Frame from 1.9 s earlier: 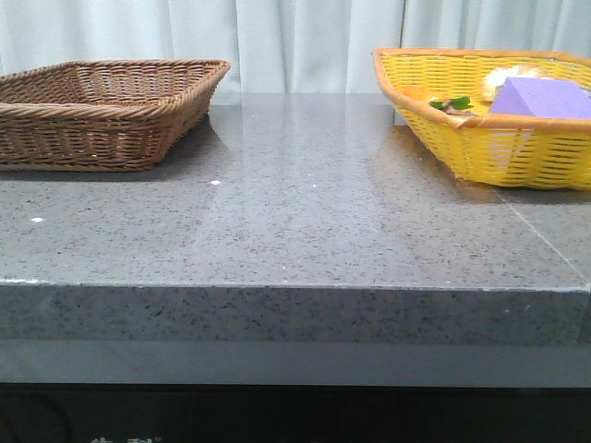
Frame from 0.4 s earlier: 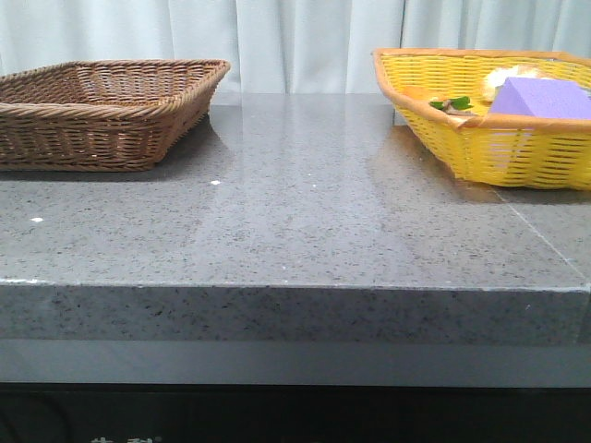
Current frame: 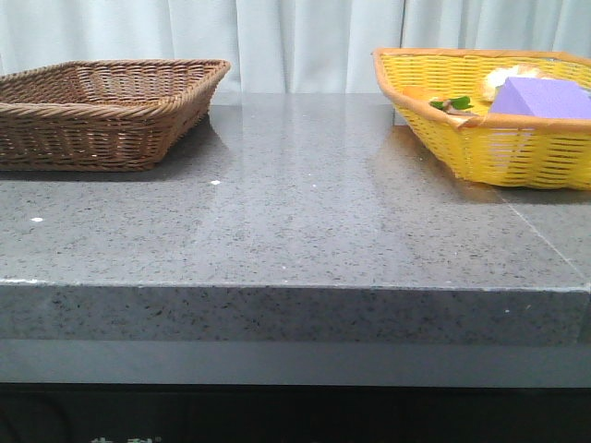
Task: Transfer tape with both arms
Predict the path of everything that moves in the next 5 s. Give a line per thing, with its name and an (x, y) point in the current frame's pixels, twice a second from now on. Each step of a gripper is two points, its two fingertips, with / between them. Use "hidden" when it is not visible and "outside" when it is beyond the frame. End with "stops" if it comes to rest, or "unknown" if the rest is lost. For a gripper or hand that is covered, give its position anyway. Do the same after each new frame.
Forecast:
yellow tape roll: hidden hidden hidden hidden hidden hidden hidden (542, 55) (414, 56) (287, 57) (285, 116)
robot's right gripper: outside outside outside outside outside (584, 56)/outside (568, 125)/outside (581, 53)/outside outside (301, 60)/(320, 58) (304, 135)/(325, 130)

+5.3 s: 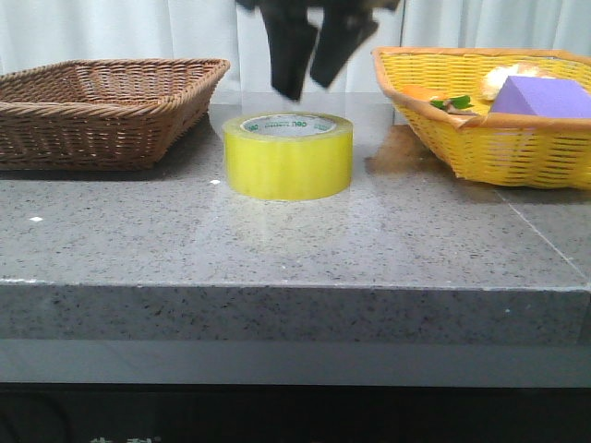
yellow tape roll: (288, 156) (288, 156) (288, 156) (288, 156) (288, 156) (288, 156) (283, 153) (270, 98) (227, 22) (125, 59) (108, 89)
robot's left gripper: outside outside outside outside (245, 28)/(265, 44) (285, 135)/(302, 152) (290, 169)/(297, 178) (297, 113)/(305, 118) (220, 2)/(233, 3) (128, 50)/(143, 51) (131, 98)/(161, 100)
robot's right gripper: (288, 94)/(321, 90) outside outside outside stops

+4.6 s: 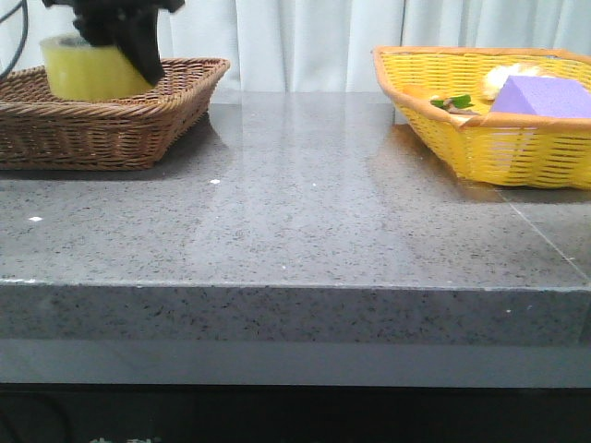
yellow tape roll: (99, 68) (111, 96) (114, 102) stops
robot's left gripper: (133, 73)/(147, 74) (128, 94)/(161, 97) outside outside outside stops

